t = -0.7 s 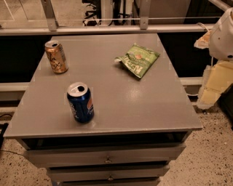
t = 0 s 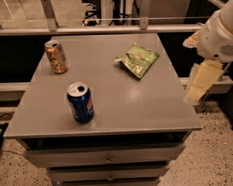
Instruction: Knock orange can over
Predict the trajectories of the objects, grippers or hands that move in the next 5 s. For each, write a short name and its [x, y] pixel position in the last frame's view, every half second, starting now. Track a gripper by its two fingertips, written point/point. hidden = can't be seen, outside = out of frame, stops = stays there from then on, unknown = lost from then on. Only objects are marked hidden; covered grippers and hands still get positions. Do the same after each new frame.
robot gripper: [189, 101]/[184, 44] [151, 91]/[151, 40] [123, 84]/[127, 35] [116, 85]/[120, 36] [100, 81]/[106, 36] [82, 76]/[90, 36] [70, 73]/[80, 37] [60, 69]/[75, 37] [52, 67]/[68, 38] [46, 65]/[60, 41] [44, 60]/[53, 47]

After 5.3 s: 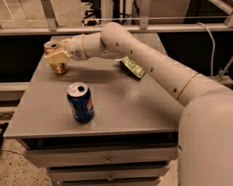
orange can: [56, 58] [68, 53] [80, 53] [92, 54] [95, 59] [94, 65] [92, 68] [91, 68] [88, 69] stops
robot gripper: [46, 58]/[55, 46] [57, 54]/[66, 41] [70, 55]/[76, 41] [84, 59]/[86, 44] [88, 66]/[88, 50] [87, 74]/[86, 58] [86, 78]/[84, 62] [86, 82]/[82, 60] [90, 88]/[80, 53] [93, 86]/[88, 50] [102, 78]/[104, 42]

